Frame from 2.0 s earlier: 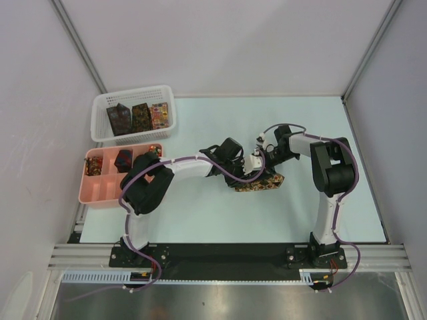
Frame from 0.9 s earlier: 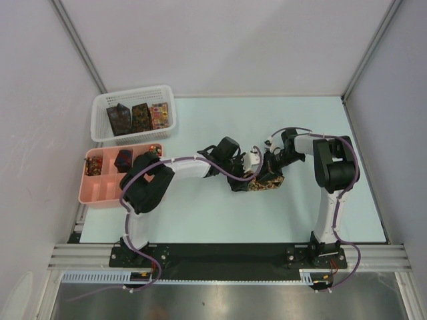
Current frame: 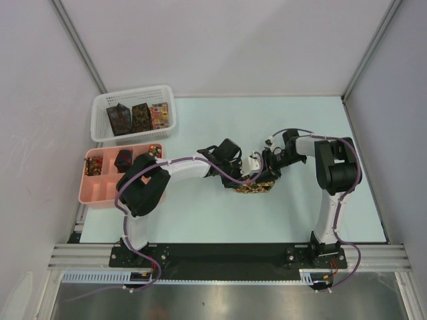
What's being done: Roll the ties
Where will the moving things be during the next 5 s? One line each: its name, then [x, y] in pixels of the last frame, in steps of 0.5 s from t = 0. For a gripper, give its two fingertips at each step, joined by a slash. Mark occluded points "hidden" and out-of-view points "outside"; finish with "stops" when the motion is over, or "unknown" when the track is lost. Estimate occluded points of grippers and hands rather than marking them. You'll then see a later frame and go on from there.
brown and gold patterned tie: [254, 185] [255, 185] [257, 185] [258, 185] [258, 185] [260, 184] [262, 184] stops
robot's left gripper: [237, 182]/[238, 187] [237, 182]/[238, 187] [237, 174]/[241, 191] [249, 175]/[251, 193] [250, 182]/[250, 186] [250, 181]/[251, 186] [248, 177]/[251, 191] [259, 169]/[262, 185] [261, 181]/[262, 187] stops
robot's right gripper: [252, 179]/[255, 182] [247, 182]/[250, 184] [258, 187]/[258, 187] [258, 188]/[258, 188] [259, 184]/[262, 186] [256, 176]/[261, 180] [259, 180]/[259, 180] [267, 181]/[267, 181] [268, 180]/[271, 182] [269, 171]/[281, 180] [263, 176]/[272, 184]

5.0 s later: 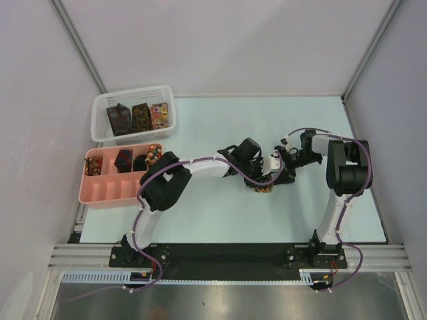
brown and gold patterned tie: [264, 184] [263, 183] [259, 169] [247, 163] [237, 163] [232, 162] [231, 162] [231, 161] [228, 151] [218, 145] [210, 147]
robot's left gripper: [261, 180]/[262, 187] [259, 178]/[261, 191] [237, 135]/[245, 159] [220, 153]/[225, 179] [222, 147]/[228, 174] [228, 147]/[234, 174] [230, 155]/[234, 177] [232, 160]/[233, 166] [219, 140]/[229, 164] [204, 150]/[213, 151] [205, 152]/[212, 149]
robot's right gripper: [263, 175]/[273, 184] [265, 180]/[265, 180] [264, 172]/[264, 172] [252, 159]/[252, 159] [243, 161]/[243, 161] [236, 162]/[236, 162] [234, 160]/[234, 160] [233, 160]/[233, 160] [233, 150]/[233, 150] [222, 142]/[222, 142] [214, 145]/[214, 145]

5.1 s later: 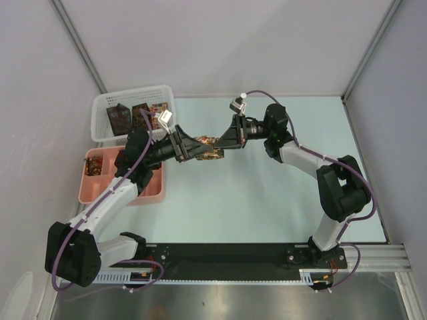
brown and gold patterned tie: [209, 148] [209, 148] [208, 150] [205, 154] [172, 141] [115, 148] [95, 153] [94, 158] [106, 158] [107, 161] [109, 164]
robot's left gripper: [206, 150]/[211, 147] [207, 150]/[210, 146] [207, 151]/[209, 150] [204, 155]/[206, 153] [168, 142]/[173, 141] [109, 148]/[116, 147] [92, 152]/[101, 151] [92, 155]/[100, 155] [103, 157]/[111, 157] [109, 161]/[117, 161] [107, 163]/[115, 163]
robot's right gripper: [214, 146]/[214, 146] [213, 147]/[213, 147] [214, 149]/[214, 149] [212, 149]/[214, 155] [217, 148]/[222, 154] [216, 150]/[222, 156] [216, 154]/[223, 160] [217, 152]/[224, 158] [219, 153]/[227, 159] stops

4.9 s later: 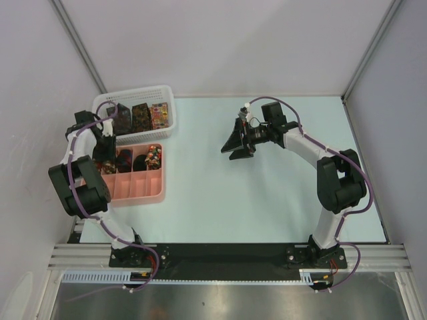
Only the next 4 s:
robot's left gripper: [108, 163]/[115, 163] [107, 162]/[115, 162] [105, 161]/[116, 161] [101, 159]/[117, 158] [98, 152]/[113, 152] [104, 153]/[113, 153] [106, 152]/[114, 152] [99, 115]/[123, 118] [176, 104]/[196, 117]
robot's right gripper: [222, 151]/[229, 158] [222, 152]/[229, 158] [222, 152]/[229, 158] [222, 152]/[229, 158] [221, 152]/[229, 159] [222, 152]/[229, 158] [224, 150]/[231, 157] [230, 144]/[237, 151] [270, 127]/[281, 132]

